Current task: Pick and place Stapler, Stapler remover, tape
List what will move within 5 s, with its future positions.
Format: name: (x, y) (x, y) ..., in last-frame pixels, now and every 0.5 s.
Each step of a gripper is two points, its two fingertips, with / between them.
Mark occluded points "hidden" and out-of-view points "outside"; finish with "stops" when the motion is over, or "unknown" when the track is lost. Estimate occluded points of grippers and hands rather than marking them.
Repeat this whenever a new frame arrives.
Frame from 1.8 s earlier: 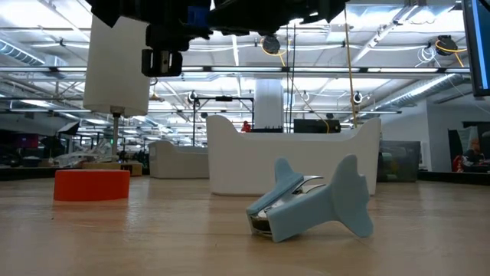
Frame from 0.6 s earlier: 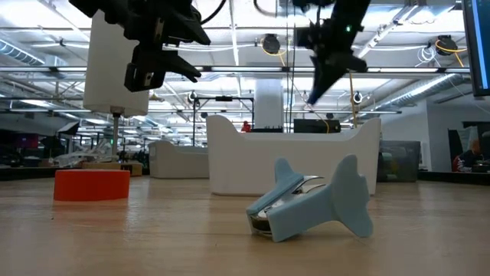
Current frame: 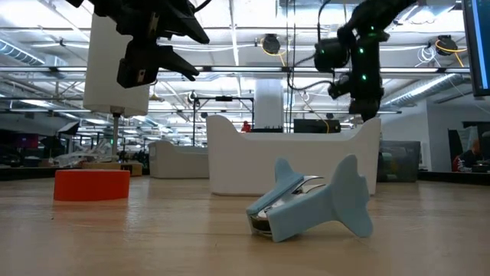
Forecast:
robot's left gripper: (196, 72)/(207, 44) (199, 74)/(209, 46) (199, 74)/(209, 46) (196, 70)/(205, 41) (188, 50)/(195, 15) (221, 55)/(231, 8) (262, 80)/(287, 27) (233, 107)/(259, 64) (225, 119)/(252, 79) (246, 172)/(280, 133) (259, 194)/(296, 163)
robot's right gripper: (370, 125)/(370, 123) (383, 147)/(384, 144) (383, 151)/(384, 144) (383, 141)/(384, 134) (355, 99)/(360, 102) (356, 62)/(356, 71) (375, 26)/(372, 39) (389, 43)/(386, 56) (384, 51)/(380, 63) stops

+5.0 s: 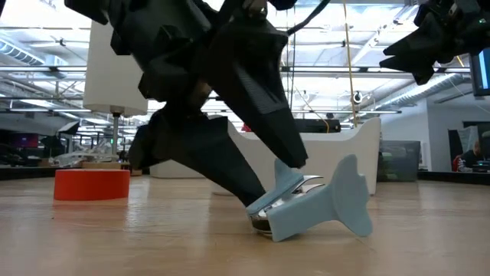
light blue staple remover: (312, 201) (308, 192) hidden hidden (332, 2) (328, 9) (325, 16) (324, 19) (323, 22) (322, 27) (327, 47)
robot's left gripper: (259, 194)/(296, 163) (280, 175)/(282, 173) (329, 52)/(330, 51) outside outside (314, 12)/(314, 12) (311, 20)/(311, 20) (310, 21)/(310, 21) (311, 22)/(311, 22) (312, 24)/(315, 16) (306, 44)/(317, 24)
robot's right gripper: (384, 53)/(380, 65) (384, 54)/(380, 65) (383, 52)/(381, 66) (376, 21)/(372, 36) outside outside/(341, 4) outside/(336, 13) (337, 12)/(332, 19) (335, 15)/(334, 16) (334, 18)/(334, 18) (332, 26)/(332, 26)

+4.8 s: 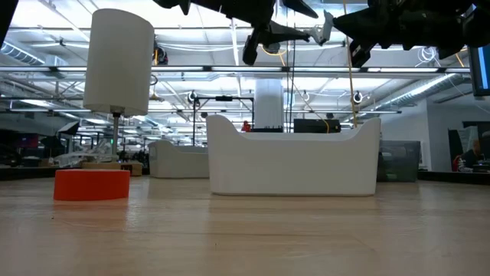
light blue staple remover: (321, 29) (337, 74) (346, 101) hidden (334, 97) (329, 72) (315, 59) (289, 54) (262, 56) (240, 61) (257, 90)
robot's left gripper: (309, 33)/(318, 15) (307, 44)/(318, 24) (305, 47)/(318, 27) (298, 62)/(312, 42) (271, 91)/(289, 73) (259, 94)/(278, 75) (237, 94)/(256, 72) (199, 52)/(213, 27) (176, 26)/(187, 6) (135, 28)/(148, 11) (103, 33)/(118, 20)
robot's right gripper: (333, 23)/(333, 23) (335, 48)/(335, 48) (365, 112)/(365, 112) (360, 114)/(360, 114) (339, 89)/(339, 89) (334, 64)/(334, 64) (335, 38)/(335, 38) (299, 42)/(299, 42) (269, 47)/(269, 47) (248, 50)/(248, 50) (261, 73)/(261, 73)

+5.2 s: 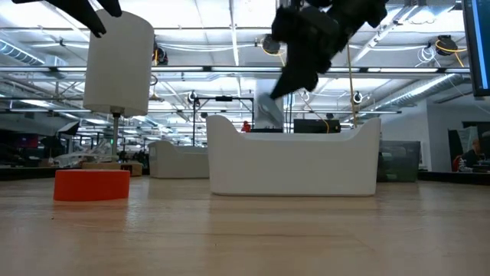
light blue staple remover: (268, 110) (296, 131) hidden hidden hidden hidden hidden hidden hidden hidden hidden
robot's left gripper: (102, 33)/(117, 20) (103, 33)/(118, 19) (106, 30)/(121, 15) (111, 25)/(125, 8) (112, 25)/(125, 8) (115, 20)/(129, 0) (114, 20)/(127, 1) (115, 21)/(128, 1) (116, 22)/(129, 2) (126, 29)/(140, 12) (127, 29)/(140, 12)
robot's right gripper: (271, 96)/(271, 96) (304, 125)/(304, 125) (318, 139)/(318, 139) (311, 137)/(309, 140) (355, 65)/(345, 78) outside outside outside outside outside outside

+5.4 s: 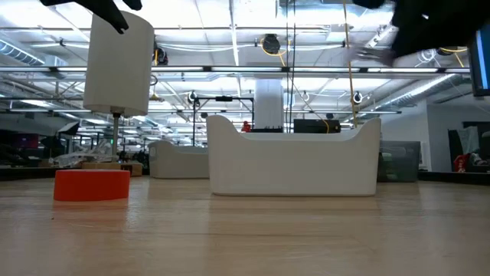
small lilac stapler: (370, 55) (321, 89) (287, 98) (256, 100) hidden hidden hidden hidden hidden hidden hidden
red tape roll: (92, 185) (92, 185) (92, 185) (92, 185) (92, 185) (92, 185) (92, 185) (92, 185) (92, 185) (91, 185) (107, 169)
robot's left gripper: (127, 29)/(140, 12) (127, 29)/(140, 12) (130, 29)/(142, 14) (138, 37)/(152, 24) (138, 37)/(152, 24) (138, 37)/(151, 24) (130, 35)/(141, 18) (102, 103)/(115, 94) (83, 147)/(99, 148) (59, 183)/(78, 186) (60, 199)/(68, 200)
robot's right gripper: (392, 53)/(392, 53) (331, 81)/(331, 81) (292, 66)/(292, 66) (263, 85)/(263, 85) (262, 145)/(262, 145) (260, 150)/(259, 151) (257, 89)/(253, 93) outside outside outside outside

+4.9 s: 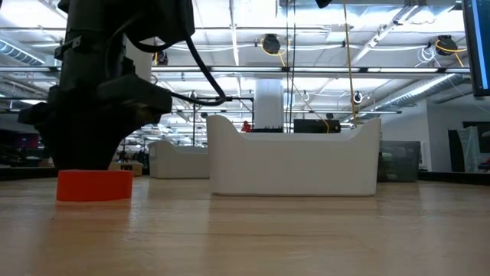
red tape roll: (94, 186) (160, 103) (205, 60) (216, 77) (217, 94) (213, 112) (209, 129) (207, 150) (207, 155) hidden hidden
robot's left gripper: (57, 199)/(72, 200) (89, 158)/(94, 156) (202, 65)/(205, 61) (216, 87)/(219, 85) (219, 107)/(221, 105) (213, 134)/(215, 133) (202, 134)/(204, 135) (201, 149)/(203, 150) (204, 154)/(206, 155) (205, 150)/(217, 153) (194, 95)/(208, 93)
robot's right gripper: outside outside outside/(318, 7) (344, 8)/(339, 15) (356, 35)/(352, 42) stops

